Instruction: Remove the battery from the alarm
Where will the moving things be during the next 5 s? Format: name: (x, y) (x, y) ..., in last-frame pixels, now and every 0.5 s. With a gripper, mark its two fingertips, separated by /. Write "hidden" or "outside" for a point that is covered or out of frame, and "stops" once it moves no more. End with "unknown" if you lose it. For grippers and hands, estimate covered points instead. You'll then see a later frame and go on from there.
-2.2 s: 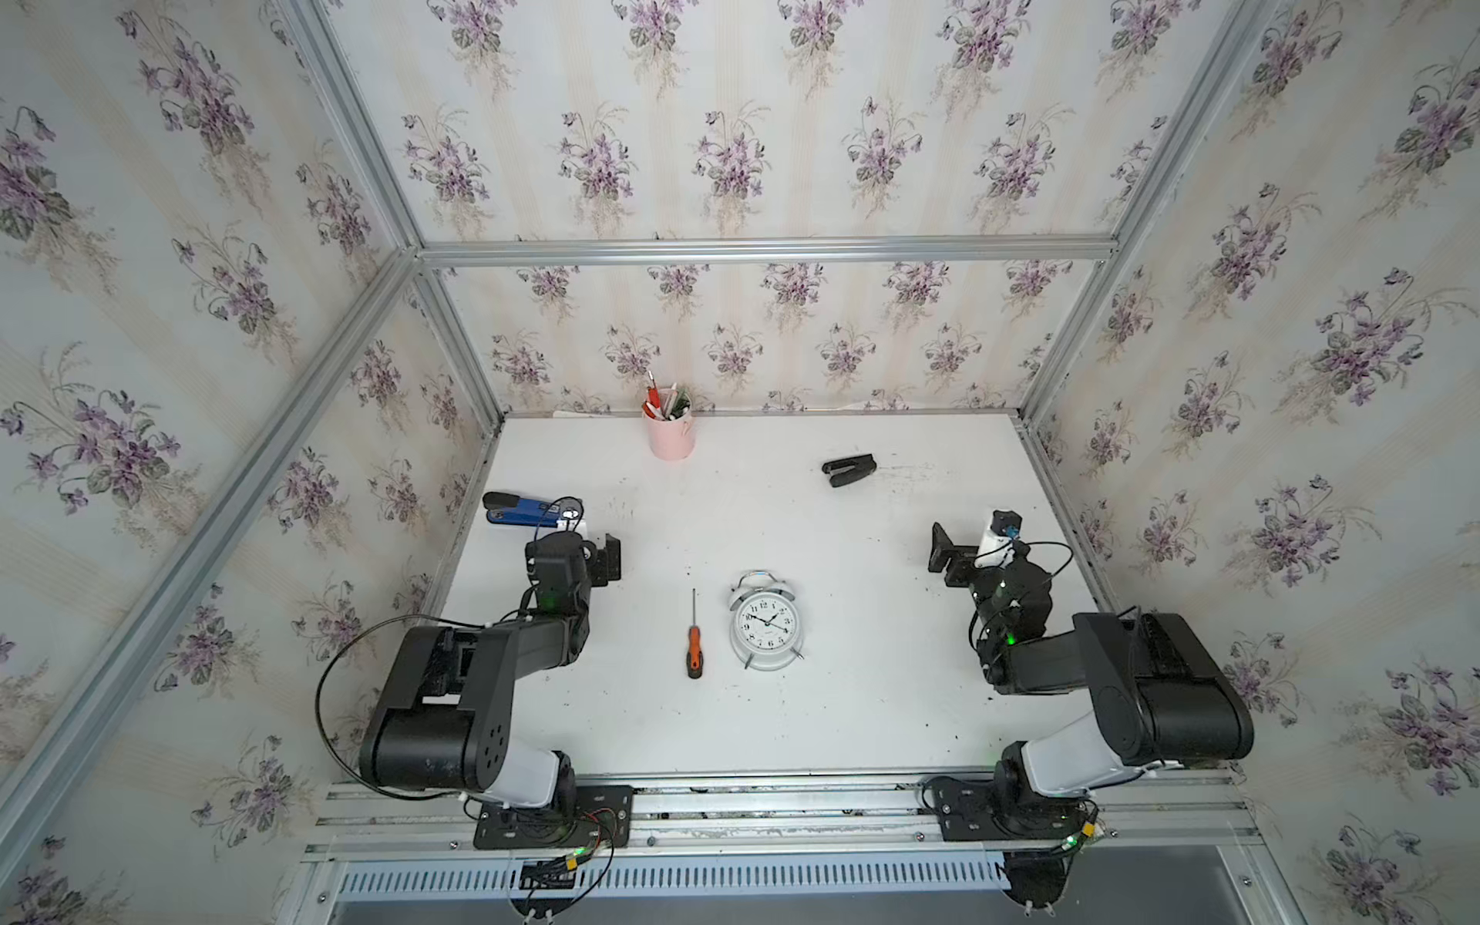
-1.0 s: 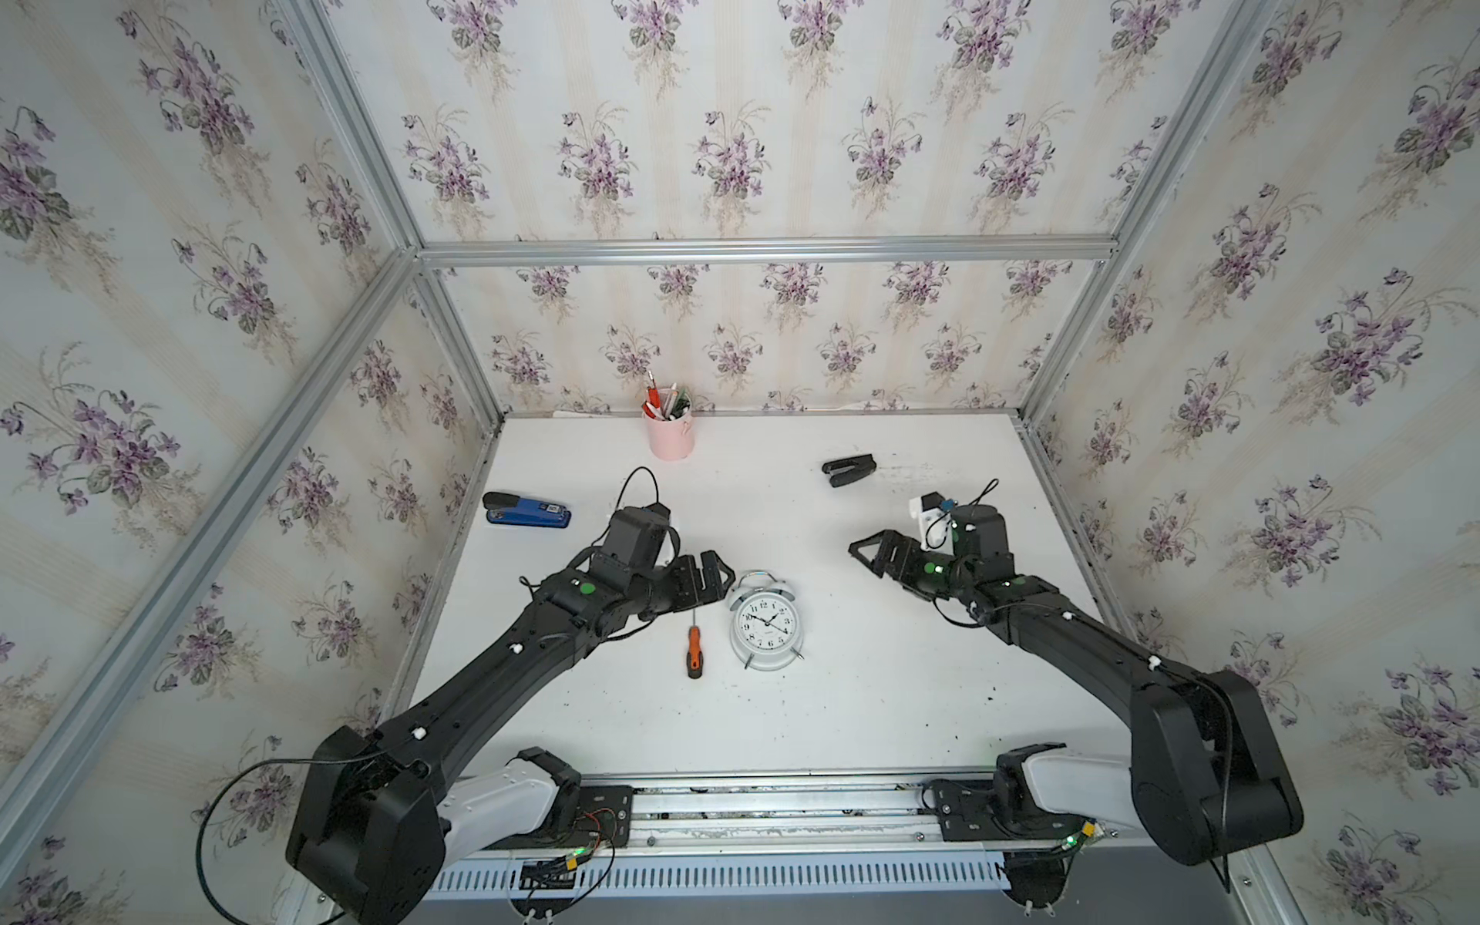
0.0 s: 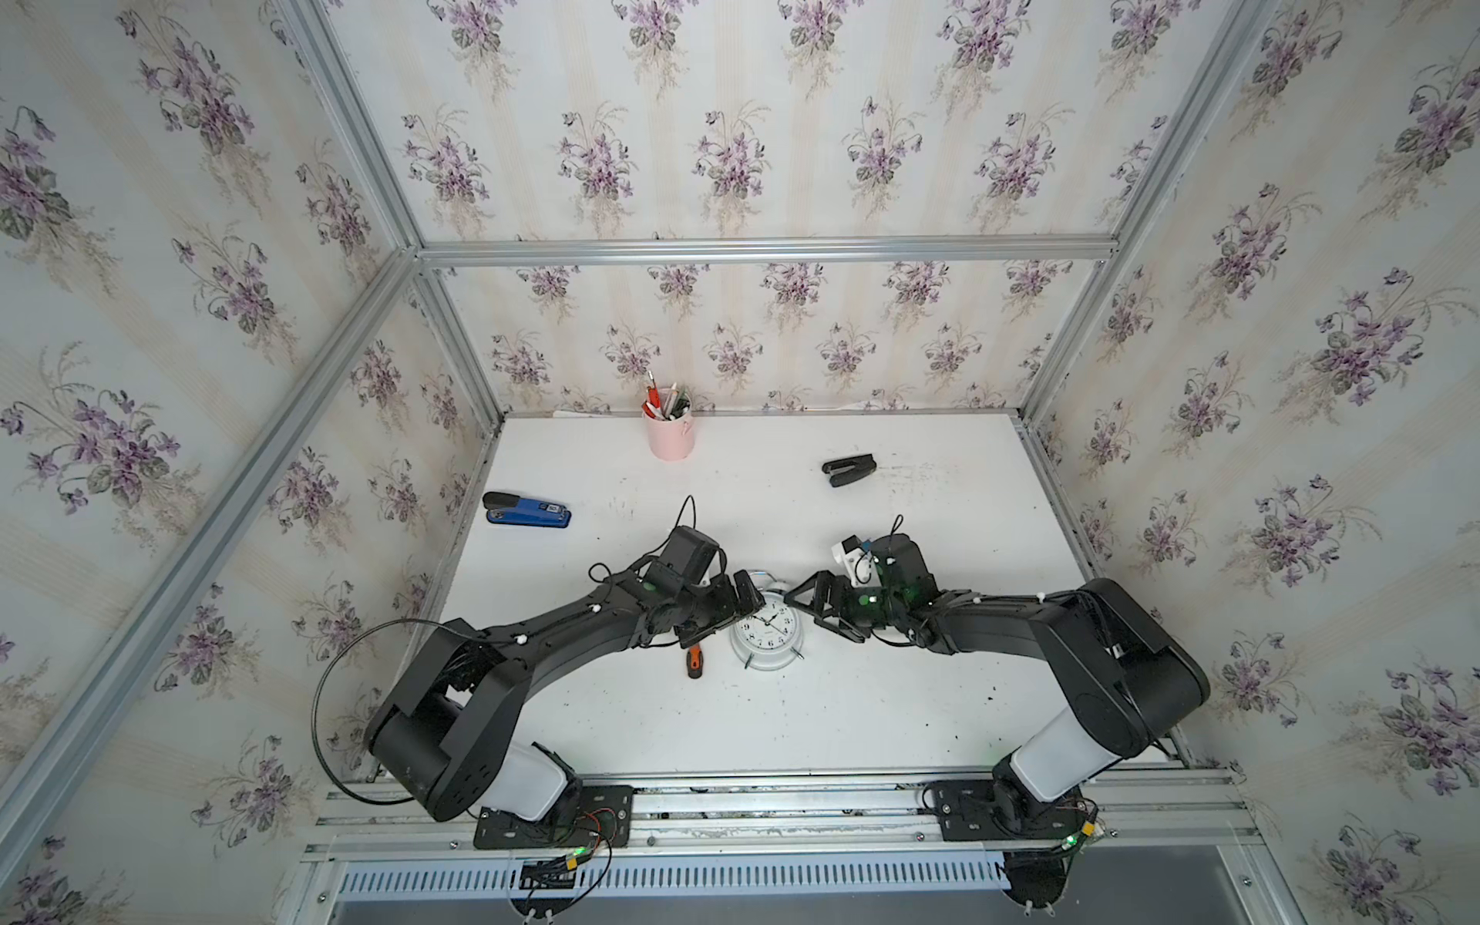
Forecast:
white twin-bell alarm clock: (765, 622) (765, 622) (765, 622) (765, 622) (764, 614) (758, 588) (752, 562) (755, 560) (767, 579) stops
robot's left gripper: (716, 626)/(762, 602) (739, 538)/(781, 543) (738, 565)/(765, 579) (739, 576)/(754, 585) (748, 582)/(750, 583) (734, 516)/(735, 517) (718, 514)/(719, 515) (766, 538)/(767, 539) (785, 592)/(797, 606) (777, 591)/(807, 617) (721, 513)/(727, 515)
robot's right gripper: (786, 599)/(814, 619) (790, 601)/(818, 619) (793, 605)/(821, 621) (793, 609)/(818, 623) (793, 609)/(815, 621) (804, 584)/(828, 596) (833, 581)/(857, 594) (864, 593)/(888, 613) (883, 586)/(907, 609) (894, 589)/(919, 615) (822, 651)/(827, 654)

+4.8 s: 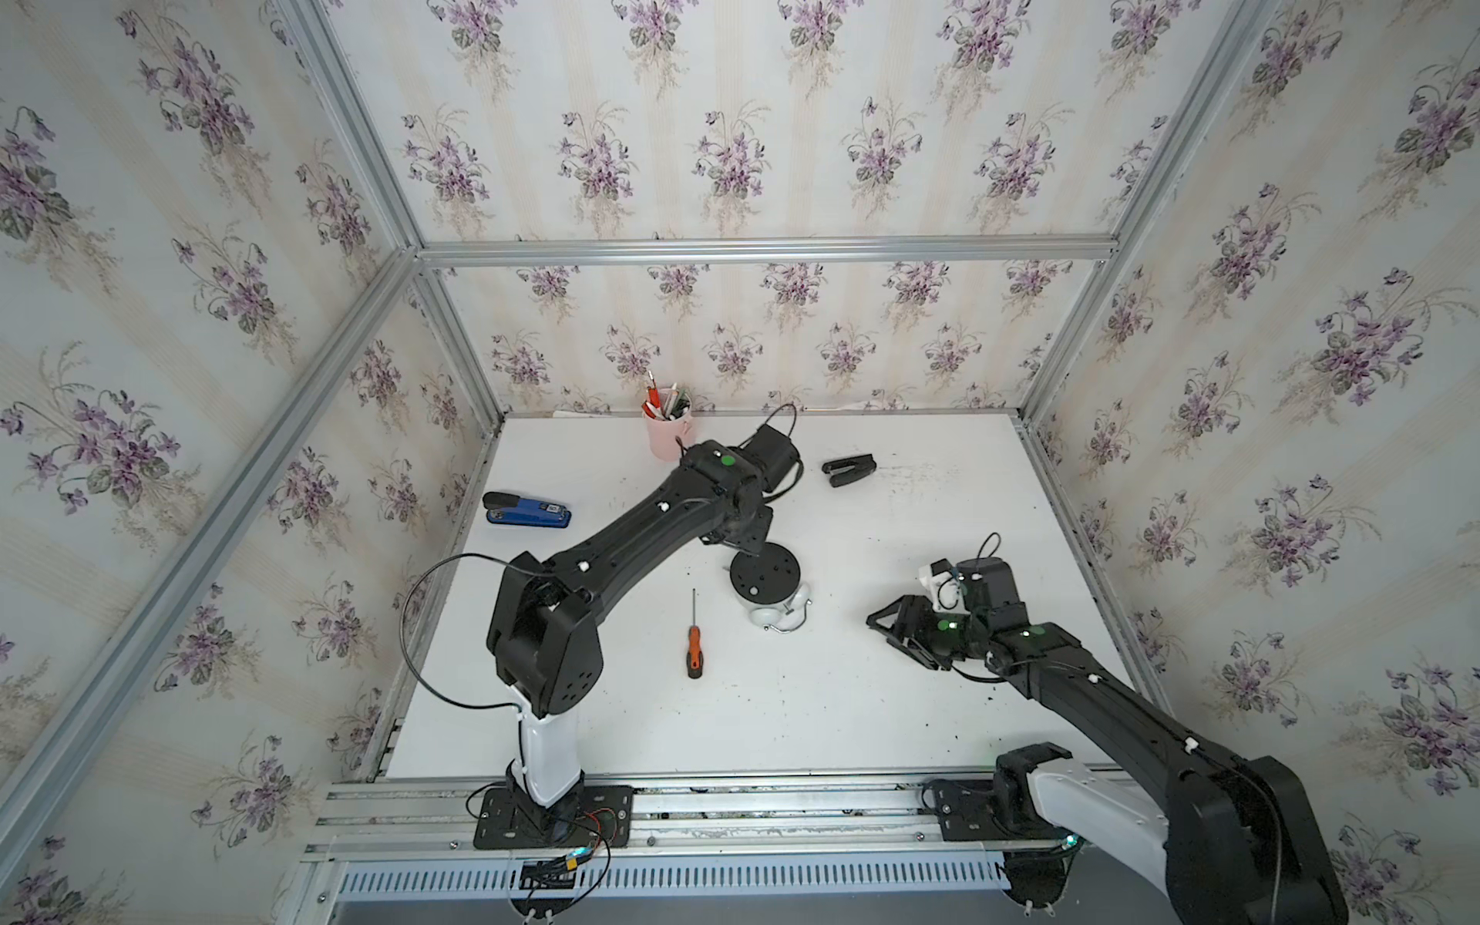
white twin-bell alarm clock: (768, 583) (768, 583) (791, 592) (803, 598) (812, 602) stops
robot's left gripper: (714, 529)/(750, 541) (714, 549)/(717, 549) (734, 589)/(738, 590) (758, 617)/(764, 618) (725, 601)/(757, 600) (766, 560)/(796, 561) (767, 567)/(798, 577) (777, 585)/(803, 596) (784, 588)/(809, 598) stops
robot's right gripper: (869, 620)/(887, 637) (820, 659)/(822, 661) (830, 633)/(835, 637) (863, 612)/(880, 624) (842, 561)/(874, 576) (826, 593)/(866, 604) (820, 597)/(858, 607) stops

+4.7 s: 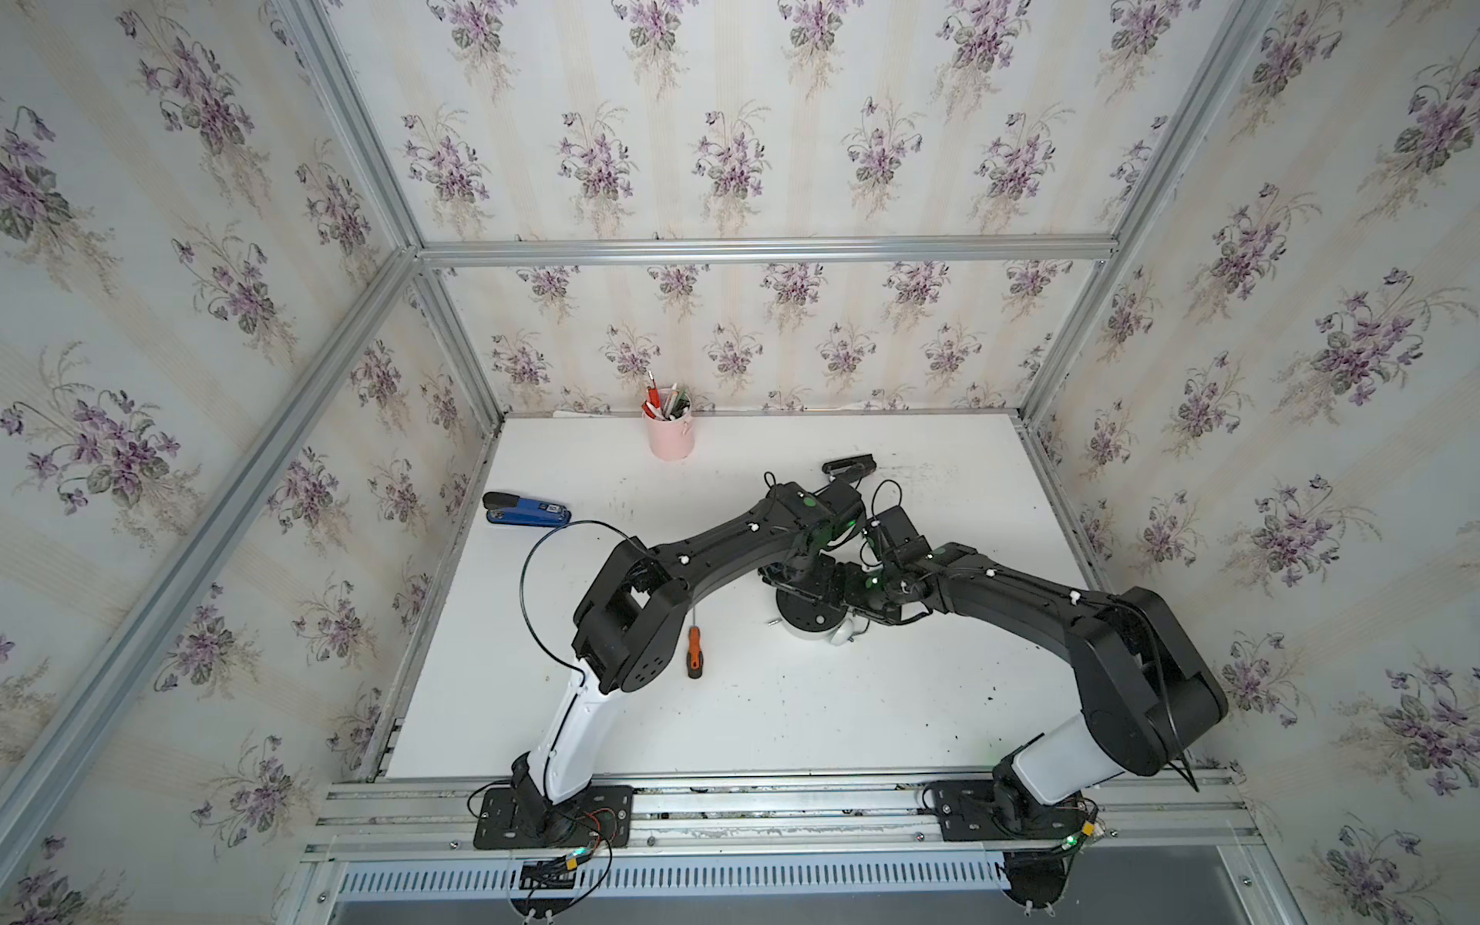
robot's right gripper: (820, 599)/(854, 610) (819, 599)/(852, 611) (818, 601)/(850, 613) (818, 602)/(848, 614) (825, 609)/(860, 622) (845, 591)/(882, 608) (840, 612)/(875, 631) stops

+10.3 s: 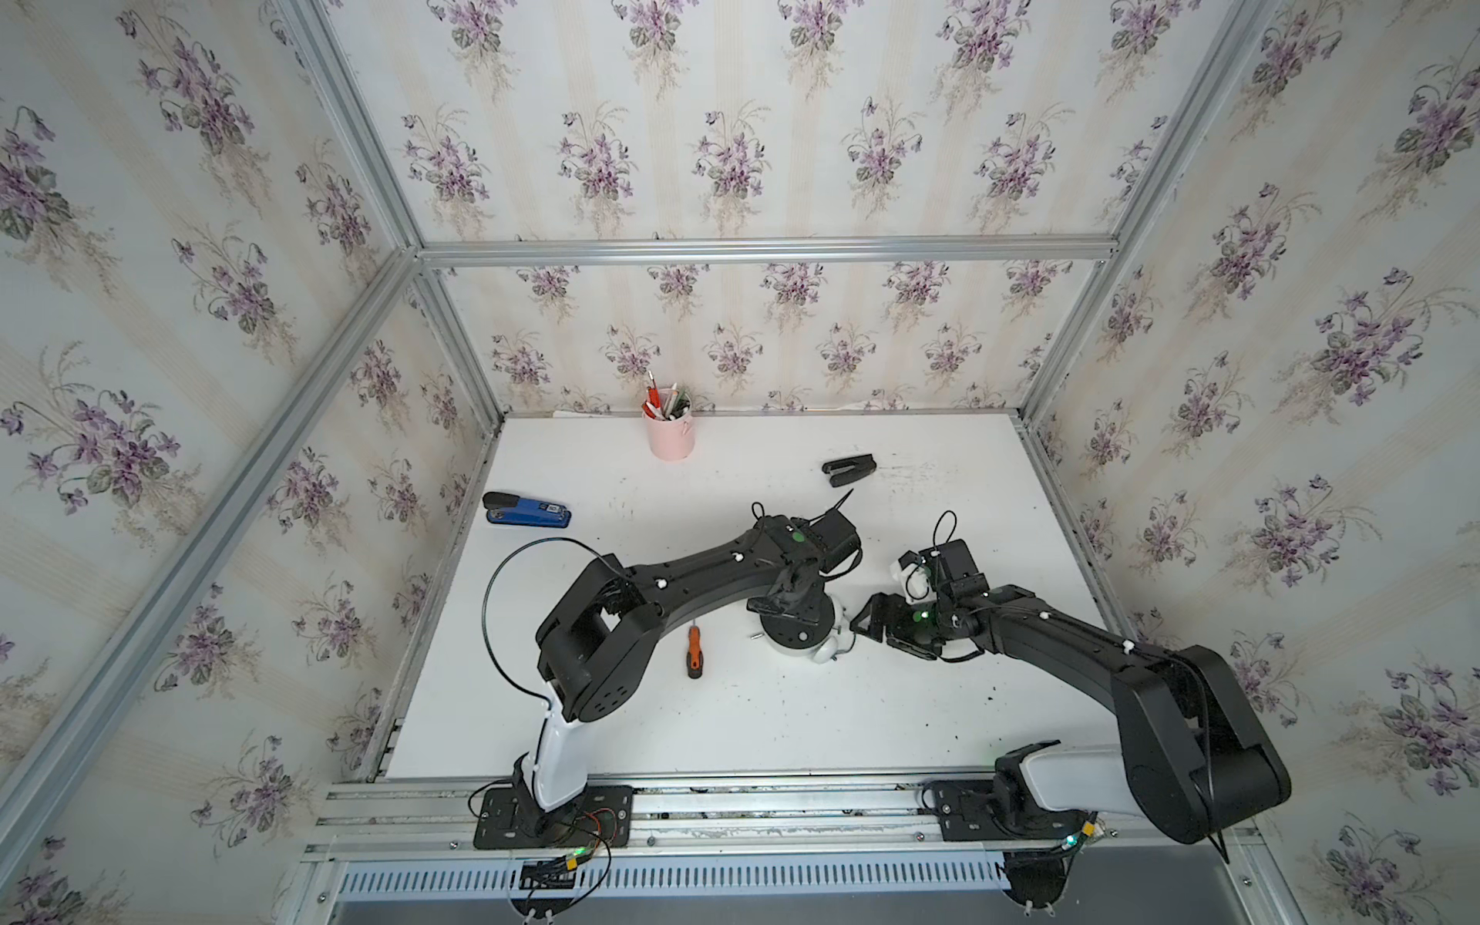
robot's left gripper: (768, 604)/(804, 612) (775, 606)/(811, 612) (777, 607)/(813, 614) (766, 609)/(801, 617) (777, 608)/(802, 613) (777, 602)/(801, 606) (703, 594)/(744, 588) (714, 607)/(738, 602) (717, 615)/(740, 611) (709, 622)/(732, 619) (707, 627)/(730, 623)
robot's right gripper: (852, 626)/(887, 640) (852, 626)/(886, 641) (852, 626)/(886, 641) (851, 625)/(885, 639) (851, 625)/(885, 639) (851, 624)/(886, 637) (824, 574)/(866, 583) (771, 599)/(821, 602) (770, 605)/(816, 607) stops

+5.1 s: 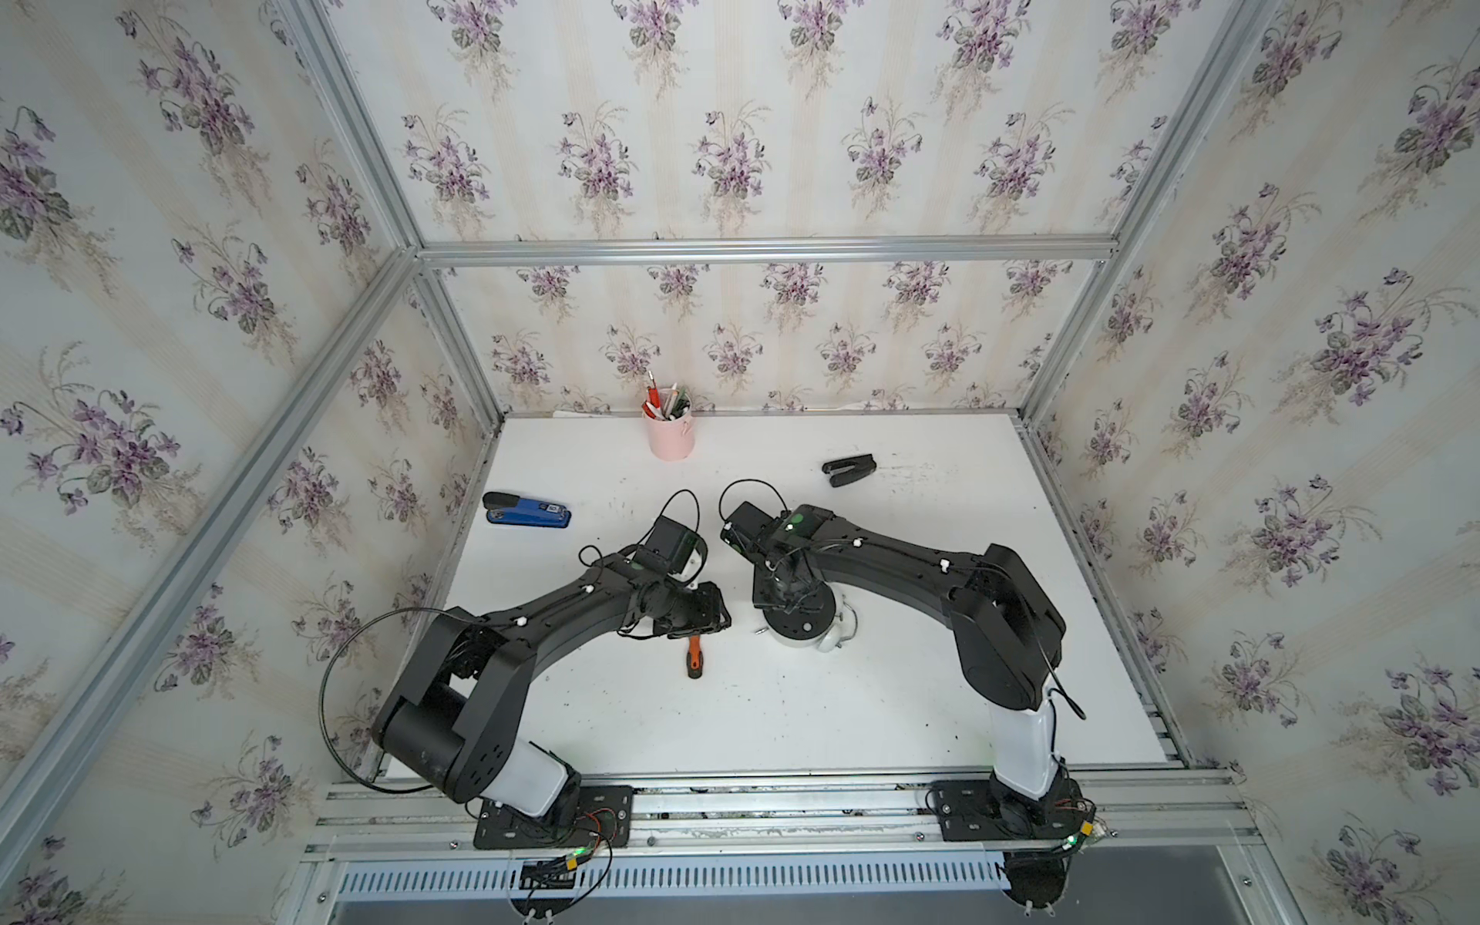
white twin-bell alarm clock: (805, 613) (807, 610) (807, 610) (804, 617) (802, 623) (801, 628) (805, 632) (812, 636) stops
robot's left gripper: (707, 627)/(730, 624) (706, 631)/(729, 627) (706, 634)/(729, 630) (707, 635)/(730, 631) (707, 636)/(730, 632) (727, 604)/(742, 601) (754, 623)/(759, 623) (760, 659)/(767, 658) (746, 656)/(756, 654) stops
robot's right gripper: (772, 599)/(803, 600) (783, 595)/(789, 596) (773, 596)/(794, 598) (770, 595)/(793, 597) (772, 595)/(795, 597) (810, 653)/(818, 655) (817, 682)/(822, 684) (839, 635)/(861, 641) (782, 625)/(813, 628) (787, 637)/(817, 636) (785, 639)/(815, 637)

